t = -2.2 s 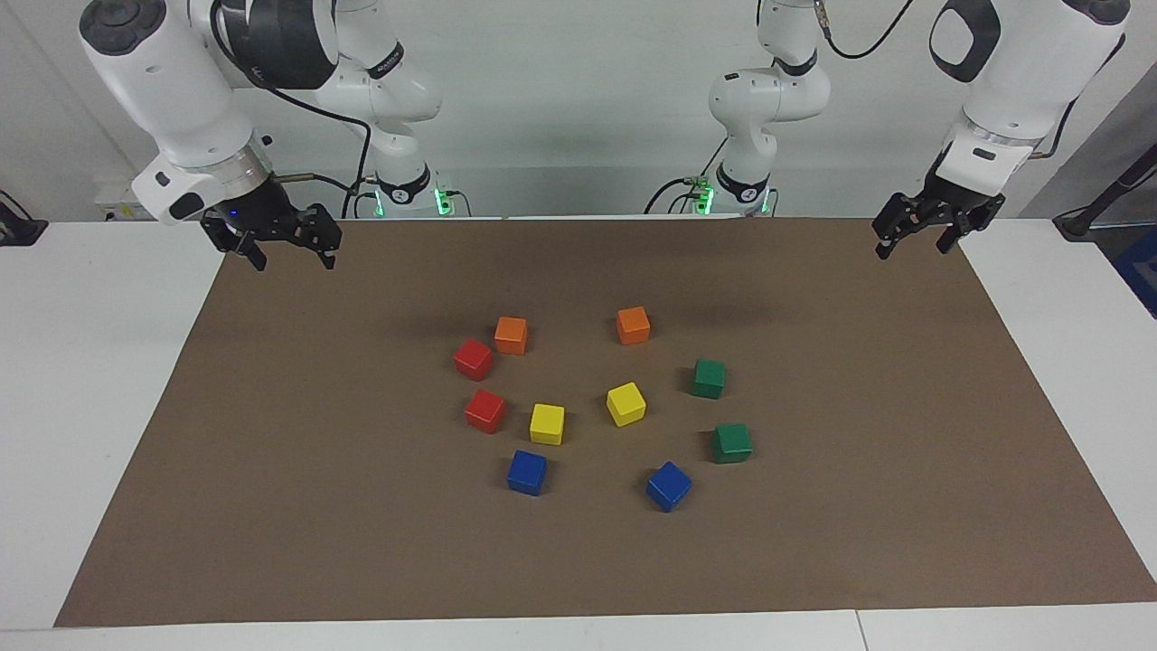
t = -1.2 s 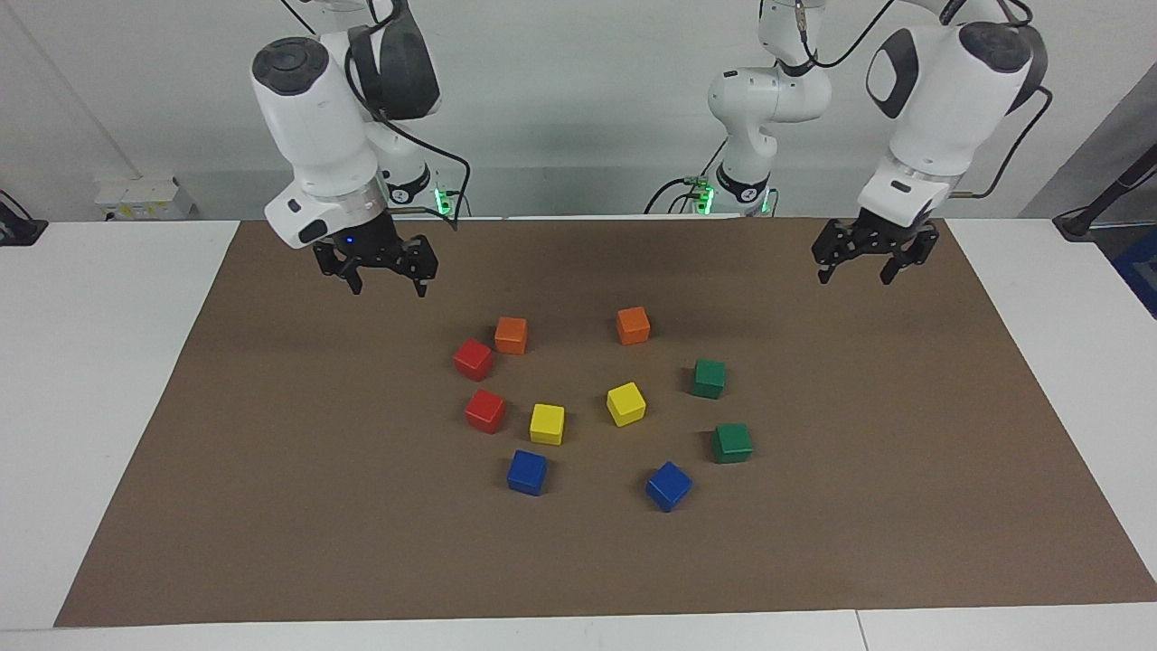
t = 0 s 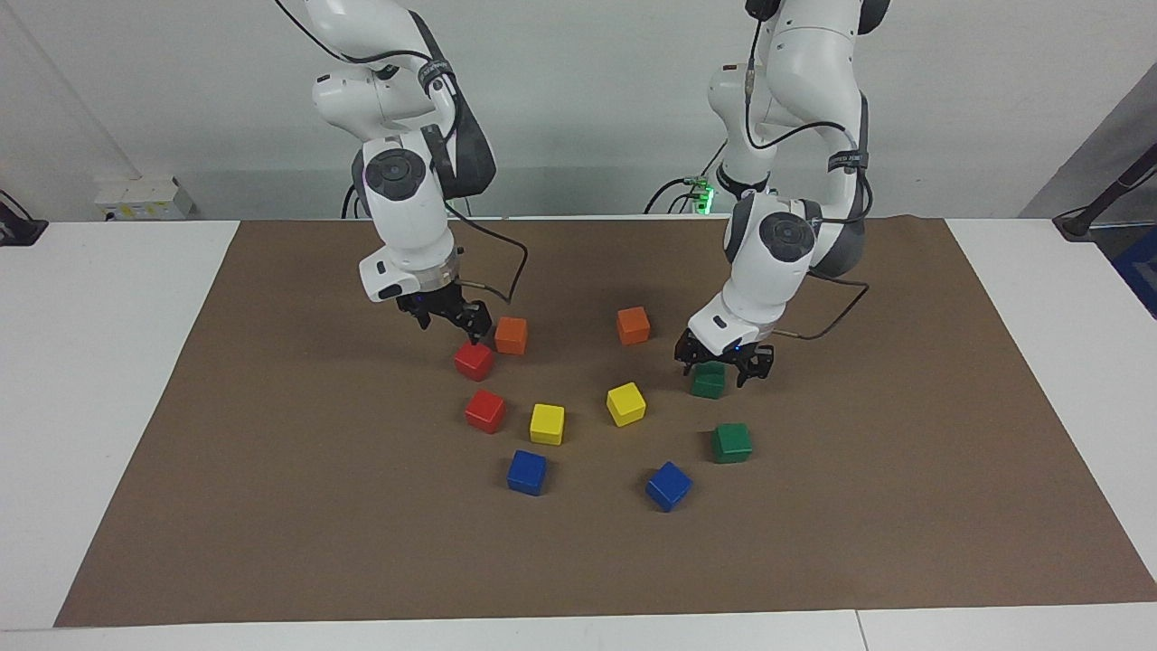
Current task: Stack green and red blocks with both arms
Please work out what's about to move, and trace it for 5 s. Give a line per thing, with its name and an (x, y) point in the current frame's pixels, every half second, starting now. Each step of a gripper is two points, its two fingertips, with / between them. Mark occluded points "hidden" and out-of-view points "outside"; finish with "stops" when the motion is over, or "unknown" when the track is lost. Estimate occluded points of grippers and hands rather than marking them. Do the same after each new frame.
red block: (474, 358) (474, 358) (472, 362) (470, 363) (470, 363) (463, 364) (375, 373) (319, 388) stops
green block: (709, 378) (709, 378) (710, 380) (762, 386) (900, 372) (921, 364) (909, 373) stops
robot's left gripper: (689, 374)/(738, 385) (686, 378)/(734, 388) (694, 383)/(721, 387) (743, 389)/(771, 390) (890, 373)/(918, 372) (906, 367)/(932, 365) (895, 378)/(920, 376) (893, 379)/(931, 376) (905, 376)/(954, 375) (814, 389)/(868, 387) (726, 424)/(778, 424)
robot's right gripper: (429, 328)/(475, 343) (442, 342)/(487, 355) (447, 353)/(491, 365) (452, 363)/(493, 375) (455, 365)/(491, 375) (460, 368)/(486, 374) (344, 380)/(375, 382) (296, 397)/(328, 396) stops

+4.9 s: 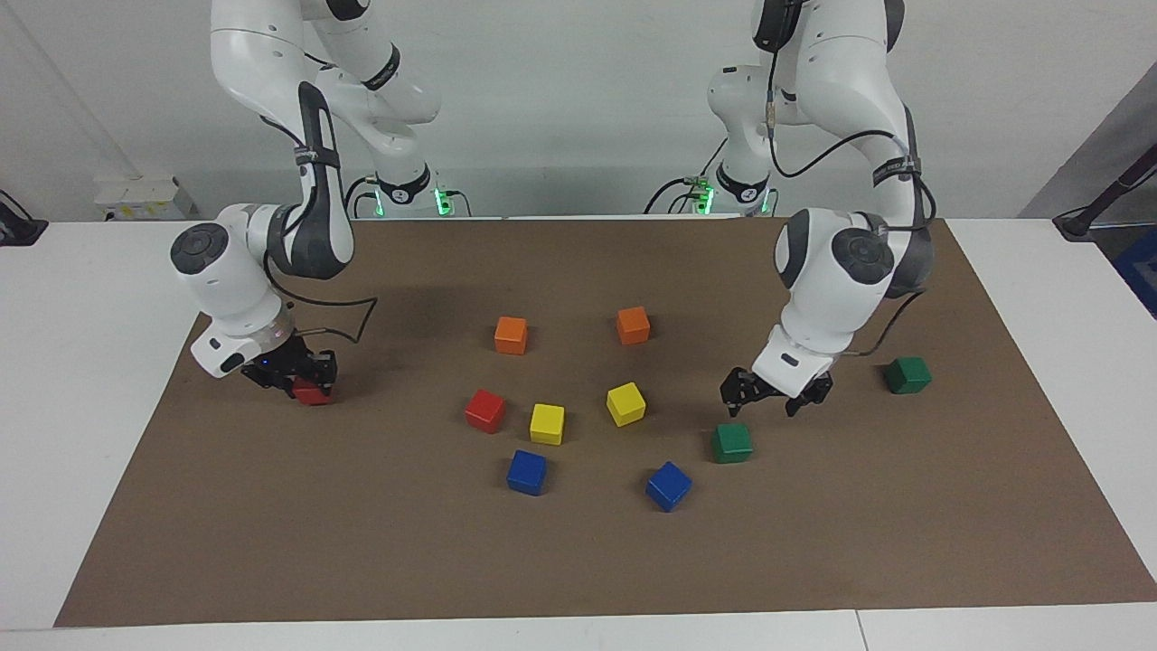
green block: (730, 441) (730, 441) (730, 441) (730, 441) (733, 441) (798, 430) (908, 381) (933, 360) stops
robot's left gripper: (736, 414)/(788, 413) (725, 441)/(776, 440) (720, 448)/(770, 447) (713, 451)/(754, 450) (717, 452)/(746, 451) (785, 440)/(814, 436) (901, 382)/(932, 382) (918, 362)/(947, 363) stops
robot's right gripper: (296, 395)/(326, 393) (294, 399)/(324, 397) (296, 403)/(326, 401) (295, 403)/(326, 401) (280, 403)/(332, 400) (312, 389)/(368, 390) (410, 376)/(464, 384) (440, 384)/(485, 398) (445, 392)/(489, 408) (450, 404)/(495, 419) (461, 410)/(504, 425)

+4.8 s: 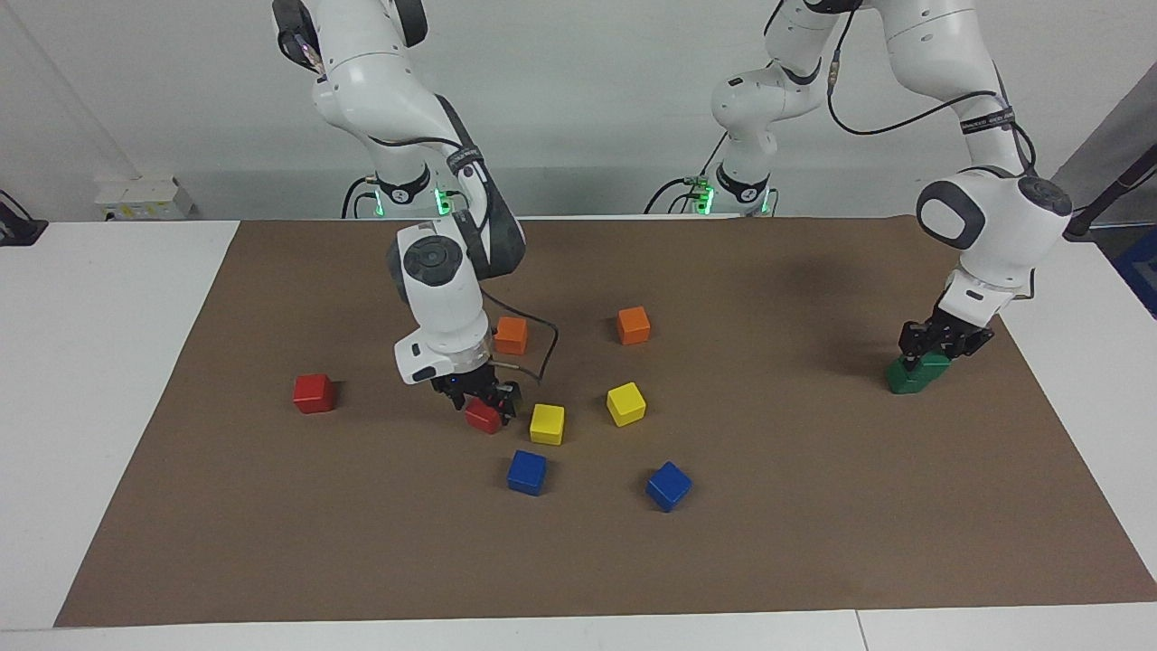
red block: (483, 414) (483, 414) (483, 414) (446, 407) (372, 378) (282, 359) (287, 374) (295, 375) stops
robot's left gripper: (912, 368)/(940, 367) (913, 369)/(941, 368) (912, 368)/(941, 367) (902, 365)/(951, 364) (941, 350)/(994, 351) (949, 311)/(1000, 306) (923, 279)/(976, 272) (904, 255)/(959, 251) stops
robot's right gripper: (462, 408)/(505, 423) (458, 412)/(499, 426) (463, 410)/(502, 422) (451, 416)/(478, 423) (362, 380)/(395, 381) (267, 363)/(300, 362) (273, 378)/(305, 376) (283, 380)/(314, 377) stops

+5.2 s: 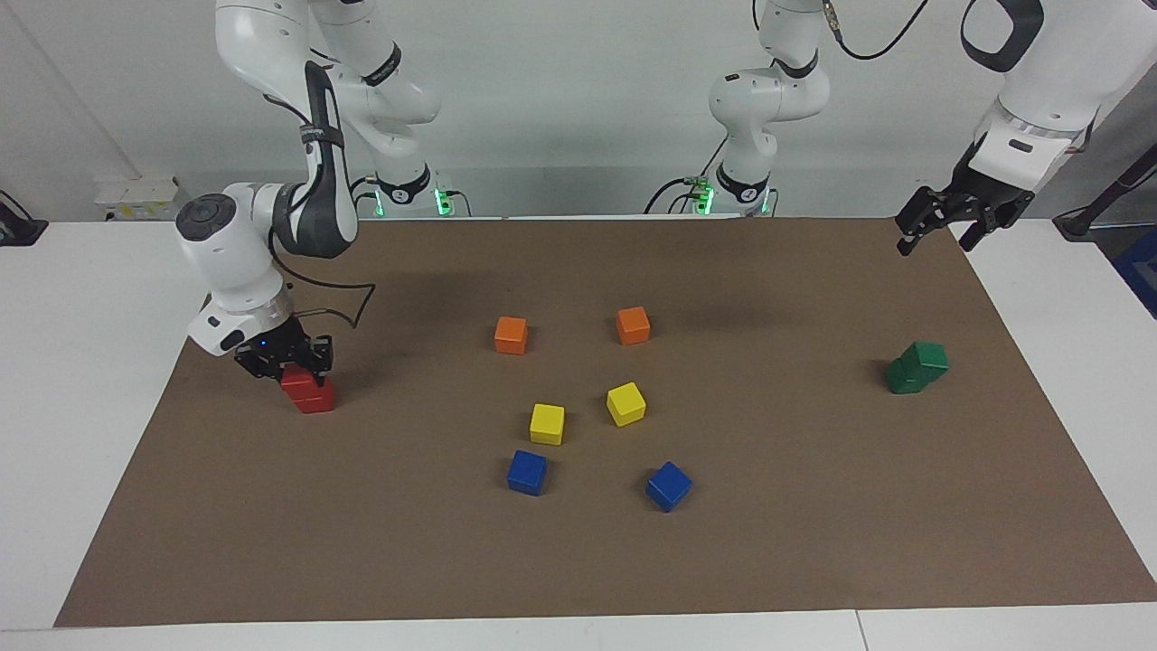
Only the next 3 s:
robot's right gripper: (288, 387)/(320, 384) (266, 387)/(322, 382) (286, 357)/(345, 353) (287, 248)/(350, 247) (267, 253)/(333, 253) (262, 260)/(328, 259) (261, 261)/(327, 260)

